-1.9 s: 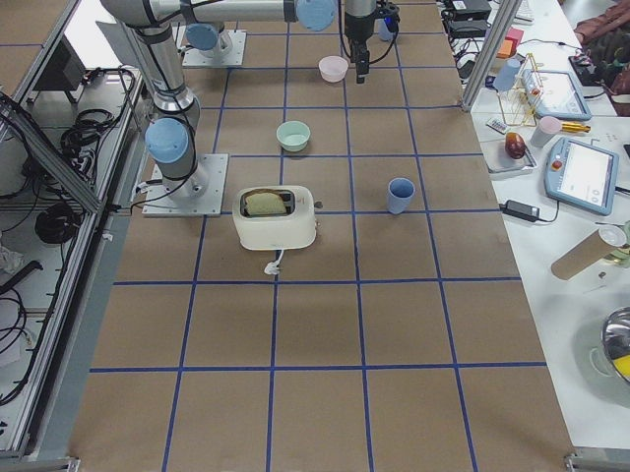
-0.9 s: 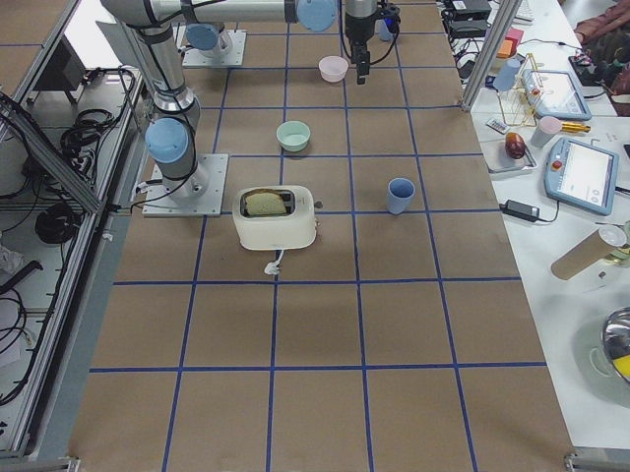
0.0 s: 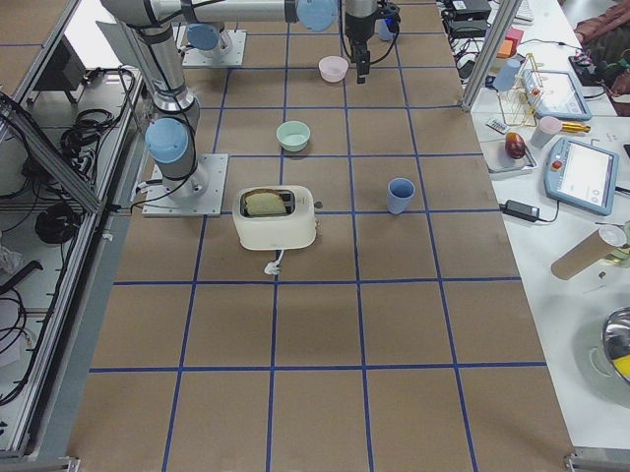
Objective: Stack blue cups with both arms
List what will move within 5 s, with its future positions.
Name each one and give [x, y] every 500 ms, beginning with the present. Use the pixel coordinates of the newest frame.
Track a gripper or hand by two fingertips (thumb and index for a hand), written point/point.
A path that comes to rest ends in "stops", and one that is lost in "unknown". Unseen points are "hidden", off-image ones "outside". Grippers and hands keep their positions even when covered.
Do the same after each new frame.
blue cup: [388, 27] [388, 27] [388, 27] [388, 27] [388, 27] hidden hidden hidden [412, 95] stops
hand on the right: outside outside [83, 319]/[70, 331] [96, 248]/[88, 259] outside outside outside outside [18, 41]/[6, 53] [23, 57]/[13, 73] [28, 74]/[21, 94]
robot's left gripper: outside outside/[383, 11] [388, 14]/[386, 26] [386, 24]/[385, 28] [386, 22]/[386, 23] [388, 41]/[389, 42] [390, 67]/[390, 67] [406, 76]/[406, 77] [409, 87]/[410, 89] [410, 76]/[414, 85] [391, 27]/[395, 40]
robot's right gripper: [356, 64]/[361, 83] [355, 65]/[361, 84] [355, 66]/[361, 85] [355, 66]/[360, 85] [355, 67]/[360, 86] [357, 71]/[362, 90] [366, 111]/[369, 133] [393, 150]/[399, 173] [411, 174]/[418, 197] [411, 180]/[418, 204] [407, 185]/[413, 209]

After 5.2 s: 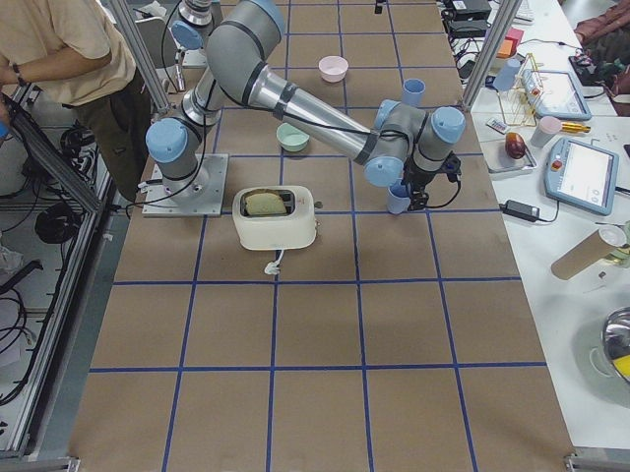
blue cup: [400, 196] [400, 196] [400, 196] [404, 184] [409, 139] [413, 94] [416, 70] [417, 67] [419, 70] stops
robot's left gripper: [377, 3]/[380, 16] outside outside/[336, 11] outside outside stops
robot's right gripper: [404, 185]/[410, 210] [400, 190]/[405, 212] [401, 200]/[402, 205] [406, 192]/[407, 193] [411, 145]/[411, 146] [412, 92]/[412, 93] [416, 69]/[416, 70] [416, 71]/[416, 72] [421, 75]/[421, 75] stops

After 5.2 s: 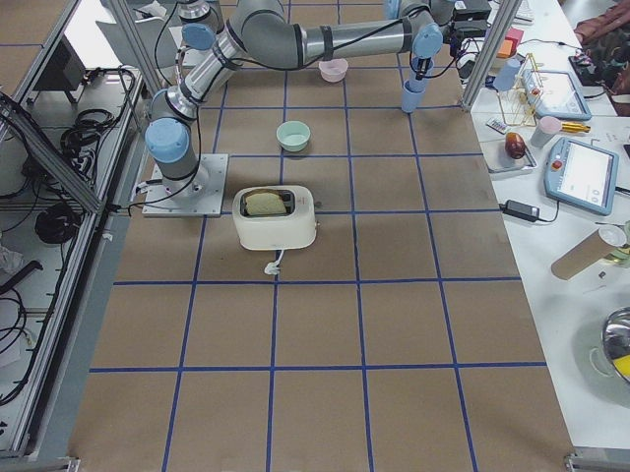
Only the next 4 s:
robot's right gripper: [419, 79]/[418, 79] [417, 77]/[415, 83] [420, 72]/[419, 84] [414, 80]/[418, 97] [371, 80]/[375, 98] [358, 71]/[363, 91] [359, 62]/[364, 82] stops

